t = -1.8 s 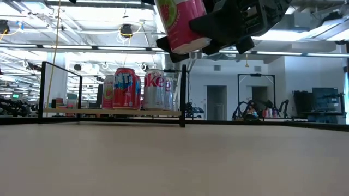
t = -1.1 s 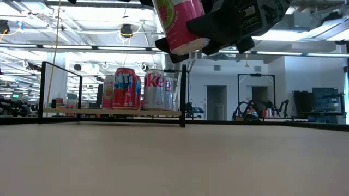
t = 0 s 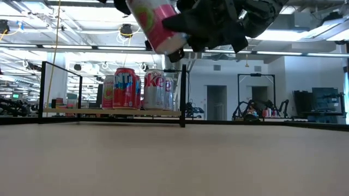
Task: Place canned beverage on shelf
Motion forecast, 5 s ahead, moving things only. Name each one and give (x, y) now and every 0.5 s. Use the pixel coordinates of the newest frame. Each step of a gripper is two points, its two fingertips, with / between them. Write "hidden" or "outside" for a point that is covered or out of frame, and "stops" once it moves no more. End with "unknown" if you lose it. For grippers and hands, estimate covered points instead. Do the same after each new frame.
pink and white Spindrift can: (155, 18) (151, 13) (137, 17) (93, 55) (90, 77) (97, 84) (102, 89) stops
robot's left gripper: outside outside outside (93, 41)/(91, 37) (95, 67)/(94, 65) (103, 80)/(103, 79) (105, 64)/(108, 61) (78, 5)/outside outside outside outside
robot's right gripper: (170, 37)/(153, 56) (175, 51)/(157, 69) (174, 73)/(162, 84) (173, 73)/(161, 84) (173, 73)/(161, 84) (174, 73)/(162, 84) (174, 73)/(162, 84) (174, 73)/(162, 84) (173, 72)/(161, 83) (166, 62)/(158, 78) (165, 62)/(157, 77)

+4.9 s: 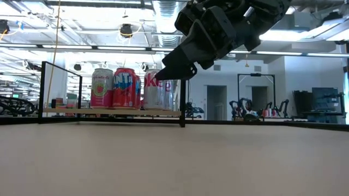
blue Red Bull can: hidden hidden hidden hidden hidden (13, 59) (65, 77) (72, 82) (70, 83) stops
robot's left gripper: outside outside outside outside outside (28, 37)/(5, 26) (70, 61)/(64, 56) (73, 67)/(69, 65) (74, 68)/(67, 66) (77, 69)/(63, 65) (76, 74)/(62, 71)

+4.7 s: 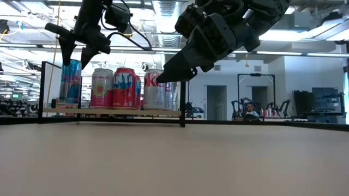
robot's left gripper: (78, 69)/(64, 65) (76, 75)/(61, 71) (76, 75)/(60, 71) (77, 76)/(62, 72) (77, 75)/(61, 72) (88, 62)/(74, 59) (89, 38)/(81, 30) (56, 59)/(56, 59) (64, 72)/(63, 72) stops
robot's right gripper: (166, 67)/(158, 80) (166, 67)/(158, 80) (166, 67)/(158, 80) (166, 66)/(158, 79) (166, 66)/(158, 79) (166, 67)/(158, 80) (166, 67)/(158, 80) (155, 53)/(152, 69) (158, 58)/(153, 73) stops

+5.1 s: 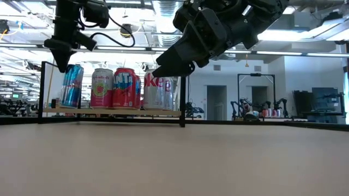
blue Red Bull can: (71, 86) (70, 86) (70, 86) (70, 86) (74, 87) (76, 88) (79, 88) (83, 89) stops
robot's left gripper: (64, 73)/(64, 73) (52, 72)/(52, 72) (64, 70)/(64, 70) (66, 73)/(66, 73) (70, 80)/(70, 80) (69, 79)/(69, 79) (71, 81)/(71, 81) (75, 82)/(75, 82) (75, 83)/(75, 83) (66, 85)/(66, 85) (72, 60)/(72, 60)
robot's right gripper: (159, 60)/(154, 74) (159, 60)/(154, 74) (159, 60)/(154, 74) (159, 60)/(154, 74) (159, 61)/(154, 74) (159, 61)/(155, 75) (159, 61)/(155, 75) (159, 61)/(155, 75) (159, 61)/(155, 75) (159, 61)/(155, 75) (162, 51)/(161, 72)

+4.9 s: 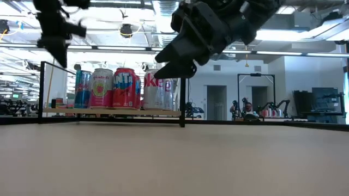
robot's left gripper: (66, 68)/(66, 68) outside outside outside (85, 6)/(85, 6) (92, 55)/(92, 55) (67, 48)/(67, 48) (81, 38)/(81, 38) (79, 46)/(79, 46) (78, 53)/(78, 53) (76, 59)/(76, 59)
robot's right gripper: (158, 57)/(156, 75) (238, 17)/(242, 43) outside/(328, 21) outside outside outside outside outside outside outside outside

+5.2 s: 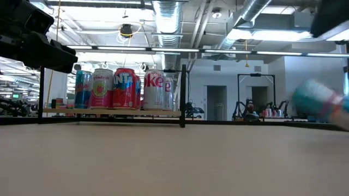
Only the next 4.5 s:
blue Red Bull can: (330, 106) (316, 121) (316, 121) (318, 122) (239, 71) (213, 85) (280, 56) (307, 71) (317, 106) (321, 122)
robot's right gripper: (311, 35)/(314, 38) (294, 45)/(297, 51) (305, 82)/(301, 85) (306, 153)/(299, 145) (220, 81)/(223, 84) (181, 79)/(189, 83) (243, 40)/(245, 51) (293, 81)/(298, 93) (275, 85)/(289, 101) (273, 57)/(282, 81)

